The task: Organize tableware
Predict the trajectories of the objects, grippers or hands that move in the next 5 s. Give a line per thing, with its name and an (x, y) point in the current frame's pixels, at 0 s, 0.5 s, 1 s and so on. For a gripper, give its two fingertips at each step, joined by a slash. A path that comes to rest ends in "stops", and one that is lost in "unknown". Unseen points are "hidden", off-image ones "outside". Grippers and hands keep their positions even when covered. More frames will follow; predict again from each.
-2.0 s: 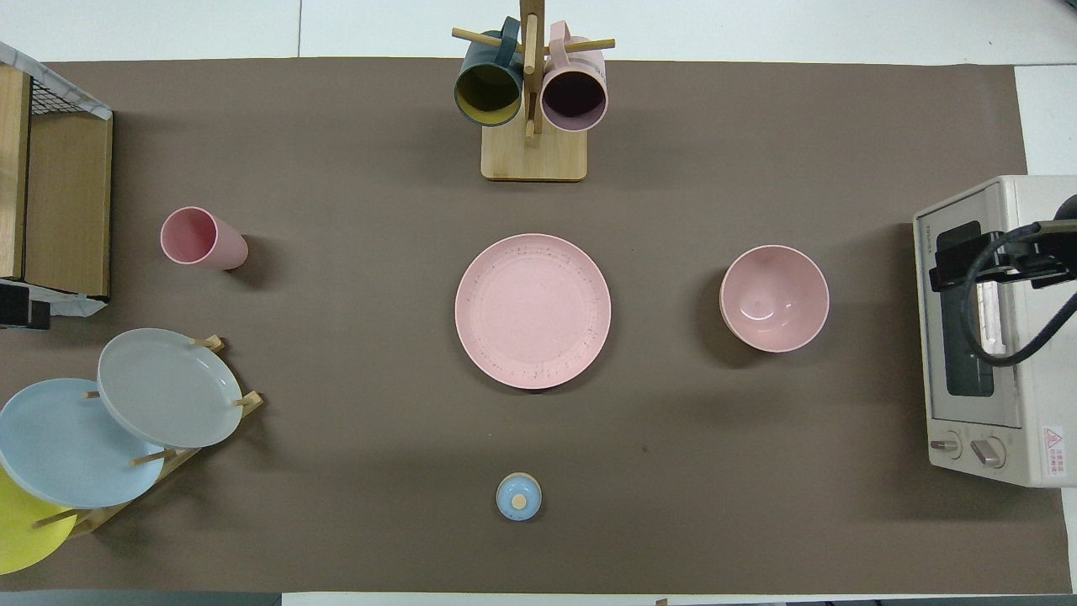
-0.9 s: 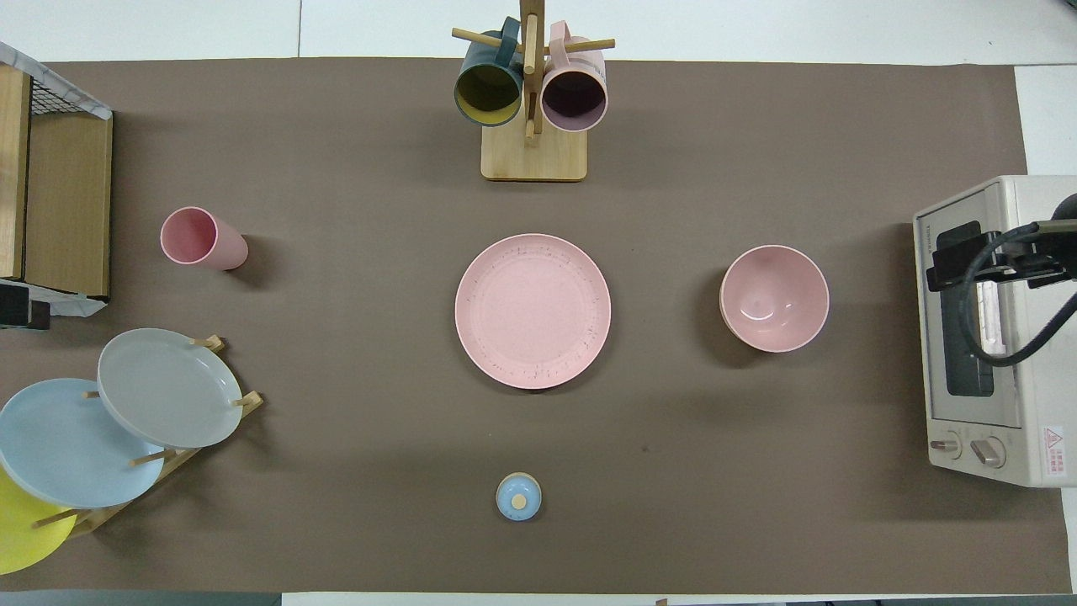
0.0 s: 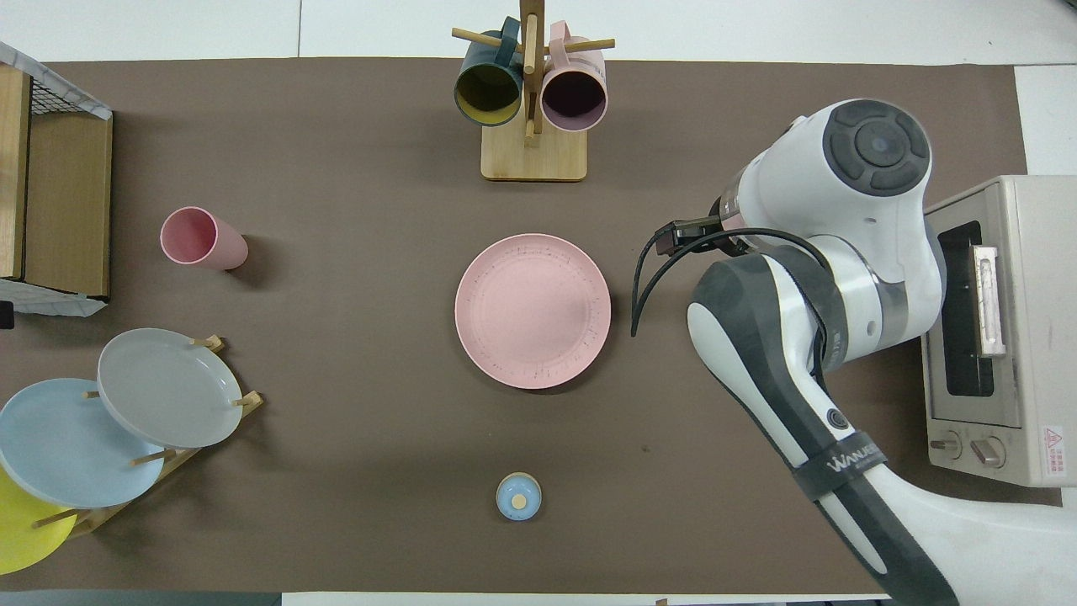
robot's left gripper: outside (36, 297)/outside (84, 271)/outside (142, 251)/(55, 259) (222, 247)/(149, 252) (219, 241)/(147, 247) (233, 252)/(164, 257) (242, 258)/(178, 263) (249, 256)/(186, 259) (250, 254)/(188, 256) (243, 247)/(178, 249)
robot's right gripper: (741, 239)/(673, 246) (756, 270)/(693, 274) (746, 282)/(694, 285) (738, 289)/(700, 291) (727, 295)/(709, 296) (700, 285)/(696, 286) (560, 283)/(557, 284) (493, 294)/(490, 294) (480, 315)/(477, 315) (492, 312)/(486, 312) (547, 264)/(506, 262)

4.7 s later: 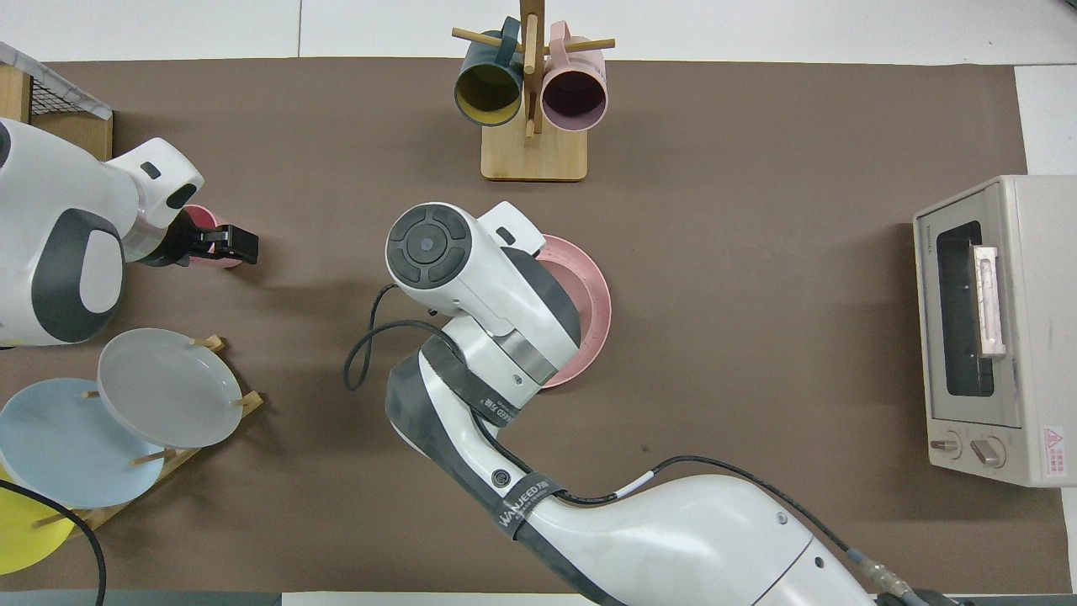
pink cup: (204, 239) (204, 239) (204, 239) (204, 235) (274, 237) (485, 270) hidden hidden hidden (542, 308) (542, 308)
robot's left gripper: (248, 253)/(185, 256) (244, 237)/(179, 240) (255, 244)/(202, 247) (228, 245)/(225, 245) (286, 219)/(283, 219) (512, 267)/(508, 268) (558, 291)/(555, 292) (554, 293)/(551, 294) (559, 299)/(556, 300) (577, 286)/(528, 302) (383, 226)/(304, 249)
robot's right gripper: (506, 300)/(483, 300) (623, 232)/(566, 230) (828, 203)/(745, 205) (974, 240)/(882, 242) (988, 262)/(898, 262) (1010, 262)/(918, 263) (1020, 265)/(928, 265) (1030, 263)/(937, 262) (1046, 266)/(952, 263) stops

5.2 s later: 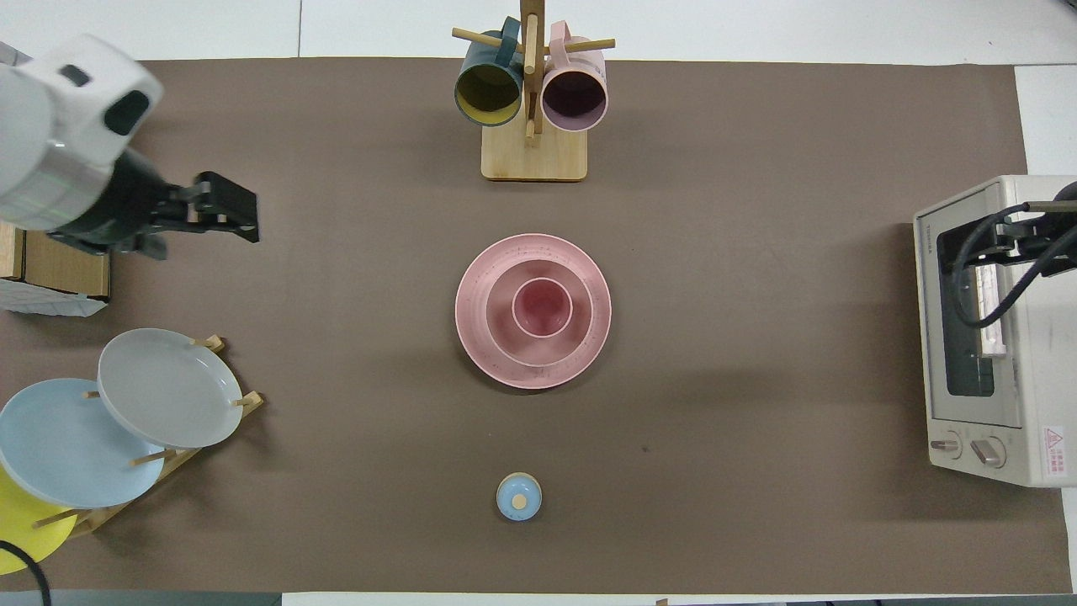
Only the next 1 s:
robot's left gripper: (247, 230)/(161, 247) (137, 287)/(47, 298) (143, 301)/(52, 312)

